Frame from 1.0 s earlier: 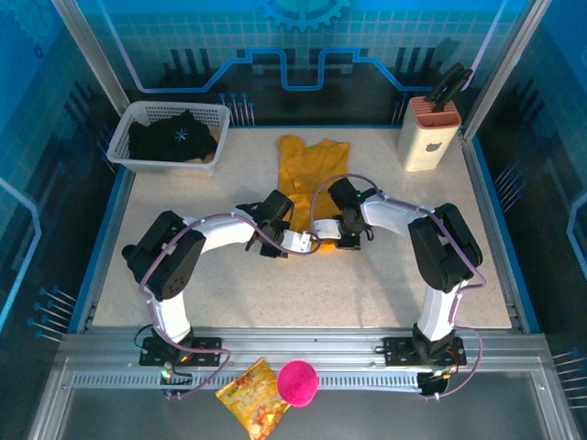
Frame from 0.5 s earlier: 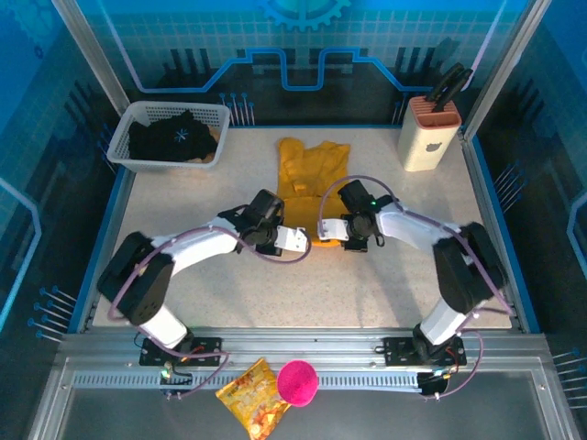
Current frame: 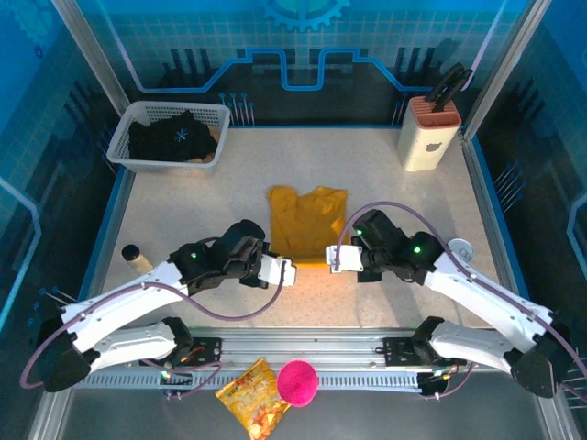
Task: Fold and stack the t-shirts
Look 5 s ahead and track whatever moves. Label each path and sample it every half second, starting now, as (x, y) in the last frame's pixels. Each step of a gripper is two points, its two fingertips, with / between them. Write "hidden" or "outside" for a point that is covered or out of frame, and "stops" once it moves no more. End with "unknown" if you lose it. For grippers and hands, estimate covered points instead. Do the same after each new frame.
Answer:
orange t-shirt: (309, 228) (312, 228) (311, 229) (310, 219) (310, 214) (310, 214) (310, 214) (308, 192) (312, 153) stops
robot's left gripper: (279, 262)/(279, 262) (277, 219)/(277, 219) (280, 205)/(280, 205) (279, 188)/(281, 198) (253, 146)/(273, 169) (238, 181)/(266, 187) (255, 230)/(276, 232) (268, 207)/(277, 208) (272, 169)/(280, 170) (264, 164)/(282, 169) (221, 118)/(257, 124)
robot's right gripper: (349, 260)/(349, 260) (345, 216)/(345, 215) (339, 206)/(339, 206) (340, 204)/(348, 191) (352, 179)/(375, 169) (345, 220)/(362, 219) (336, 235)/(349, 235) (336, 213)/(337, 213) (338, 171)/(338, 171) (333, 167)/(350, 168) (357, 138)/(391, 136)

